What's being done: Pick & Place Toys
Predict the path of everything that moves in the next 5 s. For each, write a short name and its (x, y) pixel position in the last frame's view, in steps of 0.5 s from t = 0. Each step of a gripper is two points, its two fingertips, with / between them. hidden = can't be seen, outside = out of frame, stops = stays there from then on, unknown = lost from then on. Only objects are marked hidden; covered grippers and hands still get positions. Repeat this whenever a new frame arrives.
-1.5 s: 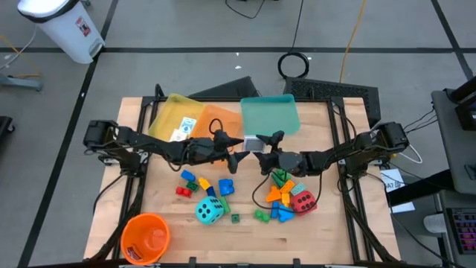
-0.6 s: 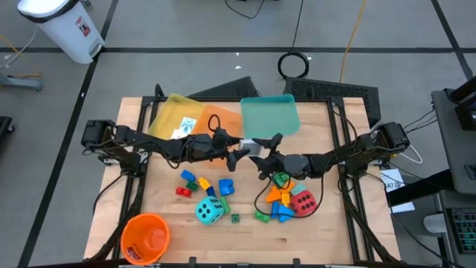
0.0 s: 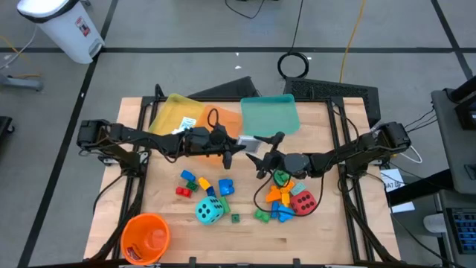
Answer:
grey and white card box: (249, 144) (221, 135) (192, 127) (174, 120) (172, 118) (170, 116) hidden hidden hidden hidden hidden
robot's left gripper: (244, 140)/(245, 142) (199, 116)/(201, 118) (177, 124)/(180, 125) (170, 122)/(178, 123) (172, 121)/(184, 124) (182, 117)/(191, 122) (171, 111)/(184, 115) (178, 109)/(182, 110) (178, 113)/(179, 113) (173, 124)/(174, 124) (175, 126)/(176, 126)
robot's right gripper: (248, 154)/(255, 139) (261, 152)/(268, 137) (263, 147)/(270, 134) stops

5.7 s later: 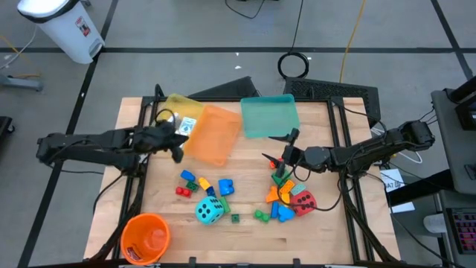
large red die: (303, 203) (303, 203) (303, 203) (303, 203) (303, 203) (303, 203) (303, 203) (302, 203) (302, 201) (301, 194) (301, 191)
light blue brick: (297, 189) (297, 189) (297, 189) (297, 189) (297, 189) (297, 189) (297, 189) (297, 189) (297, 187) (298, 180) (298, 178)
robot's left gripper: (189, 137)/(189, 137) (187, 153)/(187, 153) (182, 153)/(182, 153) (184, 159)/(184, 159) stops
robot's right gripper: (263, 152)/(268, 138) (263, 151)/(268, 137) (263, 151)/(268, 137) (261, 157)/(265, 142) (269, 163)/(272, 150) (262, 167)/(263, 154) (255, 190)/(252, 172) (286, 214)/(281, 195) (307, 218)/(303, 201) (307, 209)/(302, 193) (307, 199)/(305, 186)

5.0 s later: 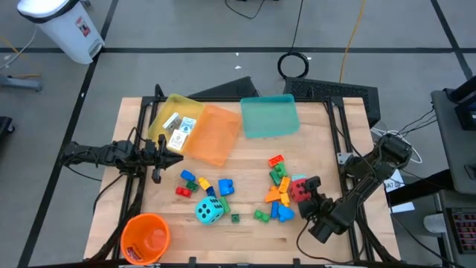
large red die: (301, 191) (300, 191) (299, 196) (270, 185) (249, 167) (240, 152) (238, 151) (239, 154) (240, 158) (237, 155) (232, 148)
robot's left gripper: (184, 157)/(184, 159) (184, 157)/(184, 159) (184, 157)/(184, 159) (184, 157)/(184, 159) (182, 154)/(182, 156) (187, 146)/(187, 153) (202, 139)/(203, 158) (228, 144)/(228, 164) (237, 150)/(235, 170) (237, 155)/(235, 169) (224, 143)/(224, 153)
robot's right gripper: (307, 199)/(305, 186) (306, 197)/(306, 189) (305, 198)/(305, 191) (277, 194)/(278, 186) (254, 168)/(254, 161) (247, 154)/(247, 148) (247, 153)/(247, 146) (247, 157)/(247, 150) stops

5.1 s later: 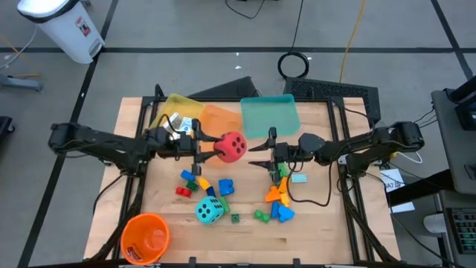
large red die: (231, 147) (224, 134) (218, 122) stops
green brick: (224, 205) (224, 205) (224, 205) (224, 205) (224, 205) (224, 205) (224, 205) (225, 205) (233, 201) (239, 197) (239, 197)
robot's left gripper: (223, 140)/(223, 150) (219, 116)/(223, 123) (216, 113)/(220, 119) (213, 111)/(223, 123) (211, 138)/(217, 152) (204, 196)/(196, 217) (195, 195)/(197, 214) (204, 196)/(204, 214) (210, 199)/(209, 216) (212, 203)/(212, 212) (213, 204)/(213, 211)
robot's right gripper: (249, 159)/(249, 150) (249, 160)/(249, 151) (249, 160)/(249, 151) (249, 161)/(249, 152) (249, 163)/(249, 154) (250, 165)/(249, 156) (251, 173)/(250, 164) stops

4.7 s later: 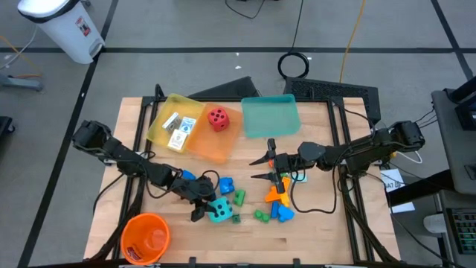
large turquoise die: (219, 209) (216, 211) (217, 208) (216, 188) (210, 155) (202, 130) (196, 117) (202, 127) (205, 134) (207, 137) (208, 139)
robot's left gripper: (212, 204)/(212, 211) (213, 205)/(212, 210) (213, 201)/(212, 206) (210, 184)/(209, 189) (202, 153)/(203, 158) (191, 130)/(195, 135) (186, 118)/(191, 123) (197, 124)/(201, 129) (205, 135)/(207, 140) (207, 138)/(209, 143) (209, 138)/(211, 143)

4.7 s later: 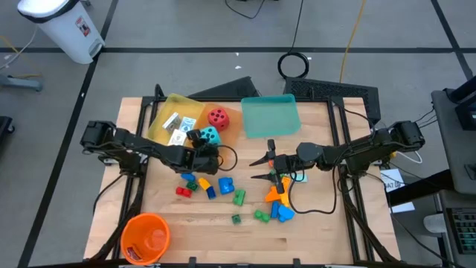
small blue block: (188, 176) (188, 176) (188, 176) (188, 176) (188, 176) (188, 176) (188, 176) (188, 176) hidden (223, 167) (233, 164)
robot's left gripper: (209, 139)/(211, 144) (209, 138)/(211, 142) (209, 140)/(212, 145) (208, 136)/(214, 149) (199, 147)/(204, 164) (177, 165)/(181, 180) (186, 167)/(186, 181) (187, 172)/(187, 182) (193, 171)/(194, 177) (229, 161)/(230, 169) (235, 160)/(236, 168)
robot's right gripper: (251, 174)/(250, 165) (251, 174)/(250, 165) (251, 175)/(250, 165) (251, 175)/(250, 166) (251, 175)/(250, 166) (251, 175)/(250, 166) (251, 175)/(250, 166) (251, 175)/(250, 166) (251, 175)/(250, 166) (248, 163)/(249, 151) (239, 170)/(239, 155)

